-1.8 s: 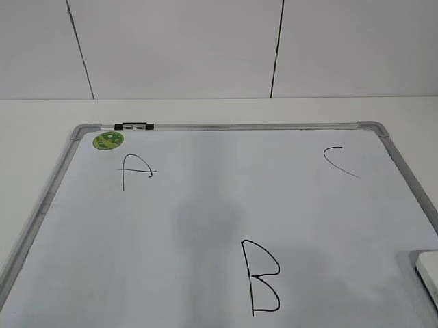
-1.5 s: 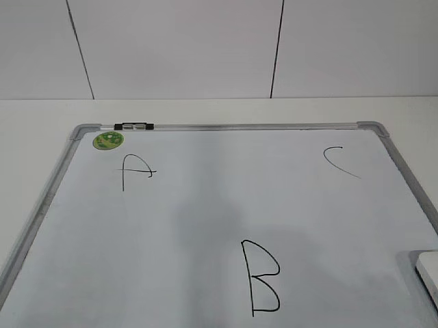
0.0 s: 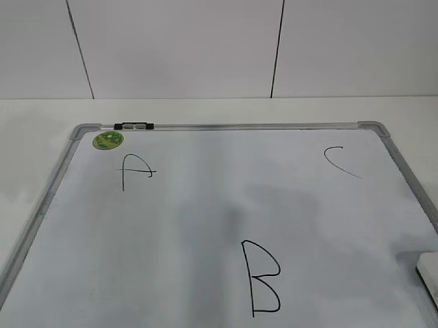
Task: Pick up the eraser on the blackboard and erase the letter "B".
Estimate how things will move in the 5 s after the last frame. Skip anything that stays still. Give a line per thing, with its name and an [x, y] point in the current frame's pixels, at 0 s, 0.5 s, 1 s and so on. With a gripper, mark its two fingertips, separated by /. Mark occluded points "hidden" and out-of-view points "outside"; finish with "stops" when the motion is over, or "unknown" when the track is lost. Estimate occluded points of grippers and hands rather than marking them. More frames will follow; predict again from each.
left gripper: outside [13, 199]/[2, 201] [30, 214]/[10, 215] [35, 222]/[19, 222] [36, 224]/[26, 224] stops

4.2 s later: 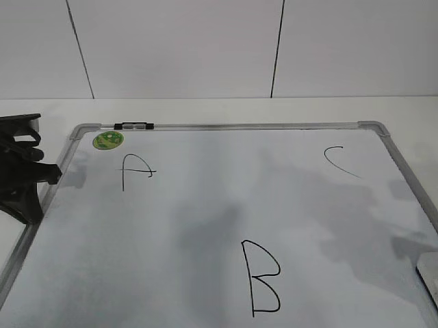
white eraser: [437, 295] [437, 295] [437, 295] [437, 297] [437, 288] [437, 269] [435, 235] [362, 252] [315, 264] [298, 269] [266, 279]
right gripper: outside [437, 305]/[437, 298] [434, 315]/[437, 305] [435, 321]/[437, 309] [434, 310]/[437, 299] [428, 285]/[437, 276] [406, 241]/[437, 233] [334, 258]/[379, 246] [287, 270]/[341, 254] [270, 279]/[321, 258] [238, 292]/[288, 266]

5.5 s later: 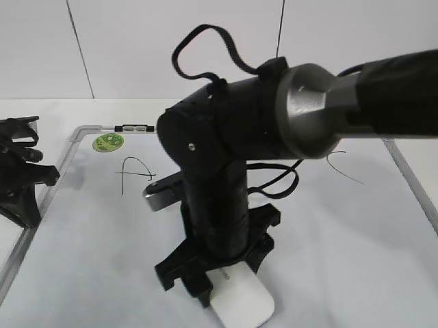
white eraser: [234, 288] [304, 229] [307, 226] [235, 281] [207, 286] [262, 258] [331, 227] [400, 206] [432, 202] [426, 207] [420, 216]
right gripper: [205, 307]/[254, 275] [276, 237]/[324, 220] [280, 233]/[327, 216] [204, 299]/[255, 269] [173, 302]/[229, 272] [227, 263]/[285, 243] [298, 229]/[359, 221] [370, 207]/[418, 204] [407, 206]/[437, 201] [402, 212]/[437, 206] [398, 224]/[437, 216]

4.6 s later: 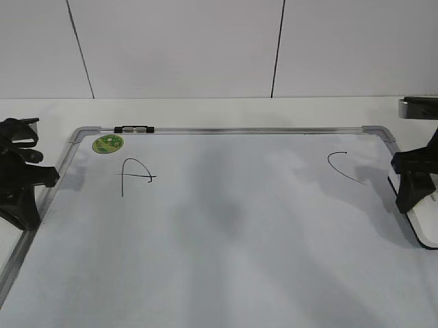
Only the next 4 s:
white eraser: [426, 207] [419, 217] stops
right gripper: [402, 213]/[437, 206] [398, 225]/[437, 218] [398, 225]/[437, 218] [392, 223]/[437, 218] [393, 194]/[437, 191] [395, 164]/[437, 163] outside outside outside

